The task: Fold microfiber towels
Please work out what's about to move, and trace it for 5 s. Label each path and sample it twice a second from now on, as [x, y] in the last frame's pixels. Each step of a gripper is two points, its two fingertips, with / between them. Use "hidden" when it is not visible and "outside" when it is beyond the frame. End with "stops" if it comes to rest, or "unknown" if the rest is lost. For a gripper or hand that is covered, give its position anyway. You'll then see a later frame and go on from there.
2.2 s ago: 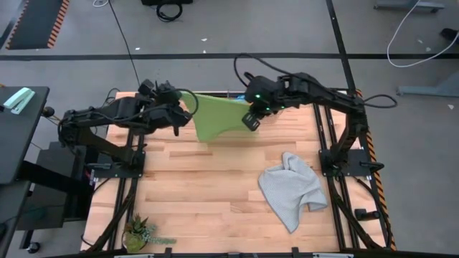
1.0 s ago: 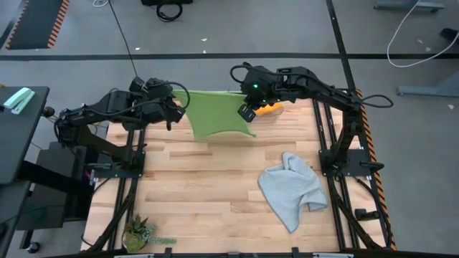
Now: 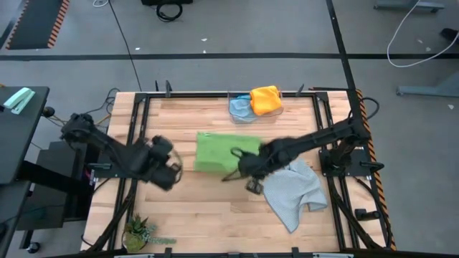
green microfiber towel: [225, 153] [228, 159] [231, 164] [232, 166] stops
robot's left gripper: [168, 149]/[168, 149] [171, 167]/[172, 167] [196, 167]/[199, 168] [210, 170]/[213, 174] [217, 176]/[222, 180] [218, 173]/[224, 177] [218, 172]/[224, 176] [219, 176]/[225, 180] [221, 178]/[224, 180] [225, 179]/[226, 180] [224, 179]/[226, 181]
robot's right gripper: [252, 173]/[252, 173] [252, 182]/[252, 182] [249, 179]/[249, 179] [248, 184]/[248, 184] [247, 184]/[247, 184] stops

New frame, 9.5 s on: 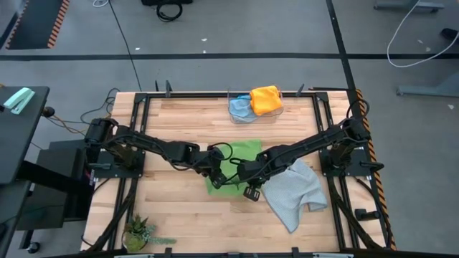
robot's left gripper: [221, 174]/[223, 176] [218, 175]/[221, 179] [219, 178]/[223, 183] [222, 179]/[226, 183] [221, 182]/[225, 186] [221, 179]/[224, 183] [221, 181]/[224, 184] [222, 179]/[224, 181] [224, 177]/[224, 177] [218, 168]/[218, 168] [207, 155]/[207, 155]
robot's right gripper: [250, 183]/[250, 183] [249, 183]/[249, 183] [249, 182]/[249, 181] [248, 180]/[248, 180] [248, 181]/[248, 181] [248, 181]/[248, 181] [247, 178]/[247, 178] [247, 178]/[247, 178] [246, 178]/[246, 178] [253, 173]/[253, 173] [258, 156]/[258, 156]

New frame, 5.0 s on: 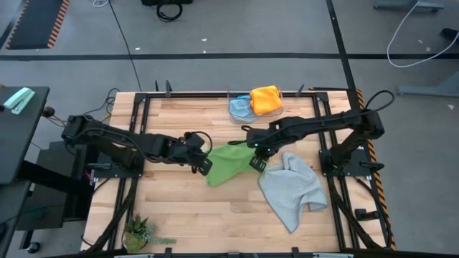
robot's left gripper: [207, 155]/[207, 155] [198, 147]/[198, 147] [198, 145]/[198, 145] [194, 149]/[194, 150] [193, 162]/[196, 164] [199, 171]/[203, 173] [206, 174]/[210, 175] [203, 175]/[208, 175] [205, 174]/[210, 174] [209, 174]/[213, 173] [211, 171]/[215, 172]
robot's right gripper: [258, 156]/[258, 156] [257, 144]/[257, 144] [256, 138]/[256, 138] [255, 145]/[255, 143] [255, 141]/[258, 136] [259, 163]/[261, 157] [275, 178]/[276, 172] [279, 181]/[280, 176] [277, 181]/[278, 175] [274, 172]/[276, 167] [271, 167]/[274, 164]

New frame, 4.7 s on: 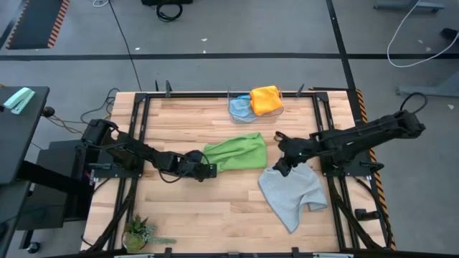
green microfiber towel: [235, 153] [235, 153] [235, 153] [235, 153] [235, 153] [234, 153] [233, 152] [232, 148] [233, 153] [235, 167] [234, 171]
robot's left gripper: [210, 172]/[214, 172] [211, 171]/[215, 172] [211, 171]/[215, 172] [211, 171]/[215, 172] [211, 170]/[215, 170] [213, 169]/[214, 169] [210, 161]/[210, 161] [206, 145]/[206, 145] [202, 147]/[202, 147] [212, 167]/[212, 167] [200, 166]/[200, 166]
robot's right gripper: [273, 169]/[276, 165] [269, 167]/[272, 165] [265, 168]/[269, 166] [263, 163]/[267, 161] [262, 163]/[265, 161] [263, 160]/[263, 160] [260, 154]/[260, 154] [263, 138]/[263, 138] [273, 138]/[273, 138] [272, 161]/[272, 161] [273, 160]/[273, 160]

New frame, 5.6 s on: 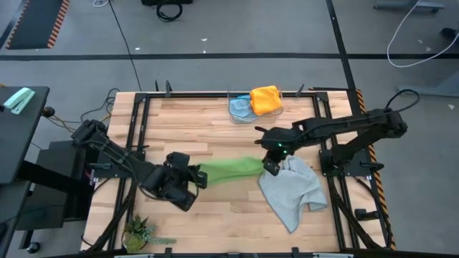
green microfiber towel: [230, 170] [232, 193] [228, 180] [224, 172] [223, 170] [222, 169] stops
robot's left gripper: [200, 166]/[200, 166] [196, 185]/[196, 185] [188, 175]/[188, 175] [192, 158]/[192, 158] [192, 157]/[192, 157] [191, 154]/[191, 154] [190, 152]/[193, 153] [189, 150]/[196, 153] [191, 152]/[199, 155] stops
robot's right gripper: [263, 162]/[263, 162] [275, 186]/[275, 186] [261, 162]/[261, 162] [253, 153]/[253, 153] [252, 151]/[252, 151] [252, 147]/[252, 146] [250, 147]/[253, 143] [251, 172]/[253, 167] [249, 176]/[250, 171] [248, 177]/[249, 172] [248, 179]/[249, 175]

